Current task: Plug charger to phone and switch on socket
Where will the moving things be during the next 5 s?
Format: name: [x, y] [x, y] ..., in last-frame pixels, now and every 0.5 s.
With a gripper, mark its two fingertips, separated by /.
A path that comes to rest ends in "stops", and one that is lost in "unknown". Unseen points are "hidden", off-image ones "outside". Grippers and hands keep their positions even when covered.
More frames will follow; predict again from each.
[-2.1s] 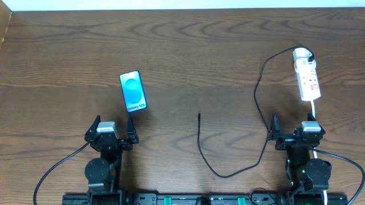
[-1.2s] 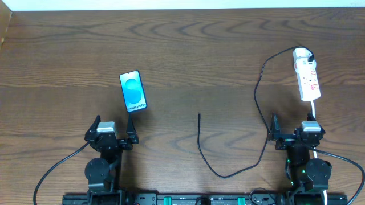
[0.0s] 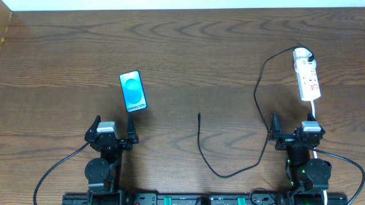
robot's left gripper: [101, 117]/[129, 115] [101, 117]/[129, 115] [101, 117]/[129, 115] [101, 117]/[129, 116] [95, 113]/[125, 111] [93, 93]/[123, 91] [96, 75]/[125, 70] [115, 85]/[130, 81] [116, 84]/[142, 79] [122, 90]/[146, 86] [120, 93]/[144, 87]

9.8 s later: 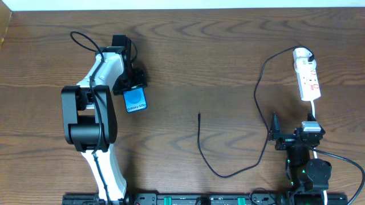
blue-screen smartphone: [133, 91] [133, 91] [133, 91] [132, 89] [145, 86] [169, 80] [178, 71] [179, 67] stops
robot's left gripper: [124, 92]/[142, 88] [125, 92]/[140, 88] [125, 92]/[141, 88] [123, 89]/[139, 84] [140, 85]/[155, 78] [169, 83]/[175, 66] [177, 78]/[178, 57] stops

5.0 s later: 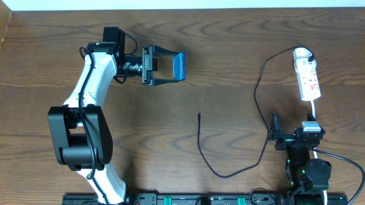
blue-screen smartphone: [179, 67] [179, 67] [179, 65] [179, 61] [178, 57] [177, 54] [177, 53] [176, 53] [180, 52] [187, 53] [195, 52]
robot's left gripper: [178, 77]/[178, 56] [178, 77]/[178, 56] [178, 73]/[178, 52] [178, 64]/[178, 44] [175, 62]/[176, 43] [174, 58]/[176, 40] [174, 58]/[176, 40] [172, 58]/[174, 40] [176, 57]/[179, 39] [183, 59]/[187, 41] [192, 55]/[197, 39]
robot's right gripper: [274, 114]/[307, 114] [274, 114]/[307, 114] [274, 114]/[307, 114] [275, 113]/[308, 112] [280, 108]/[315, 108] [281, 82]/[317, 79] [252, 58]/[279, 42] [222, 58]/[241, 44] [204, 63]/[223, 52] [202, 67]/[223, 58] [202, 67]/[223, 59]

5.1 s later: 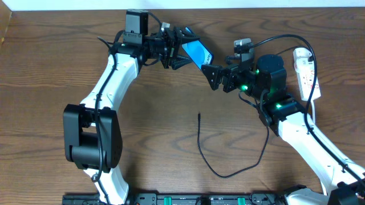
blue-screen smartphone: [197, 52] [207, 53] [209, 53] [209, 54] [208, 54] [208, 53] [222, 46] [229, 48] [222, 47] [213, 45] [207, 48]
robot's left gripper: [193, 56]/[198, 39] [202, 58]/[208, 41] [203, 58]/[210, 42] [203, 58]/[210, 42] [203, 58]/[210, 42] [202, 60]/[211, 39] [200, 56]/[207, 34] [193, 51]/[199, 29] [191, 46]/[198, 26] [188, 43]/[193, 23] [196, 46]/[201, 26]
robot's right gripper: [203, 67]/[224, 59] [201, 68]/[220, 62] [205, 66]/[216, 62] [209, 64]/[213, 62] [211, 63]/[213, 62] [213, 61]/[213, 61] [224, 55]/[224, 55] [235, 54]/[235, 54] [225, 50]/[225, 50] [220, 50]/[220, 50] [209, 54]/[209, 54]

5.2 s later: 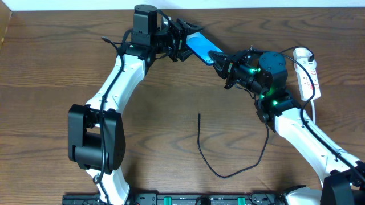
blue-screen smartphone: [204, 49] [203, 49] [202, 50] [185, 47] [158, 42] [133, 51] stops
robot's left gripper: [197, 45]/[201, 28] [197, 40]/[199, 32] [198, 36]/[198, 35] [195, 36]/[196, 35] [154, 28]/[154, 27] [136, 30]/[136, 29] stops
robot's right gripper: [209, 54]/[209, 54] [208, 54]/[208, 54] [206, 55]/[206, 55] [210, 41]/[204, 66] [208, 45]/[210, 67] [207, 52]/[218, 66] [198, 80]/[218, 94] [192, 91]/[217, 99] [190, 101]/[217, 107] [189, 116]/[215, 120] [189, 120]/[210, 121]

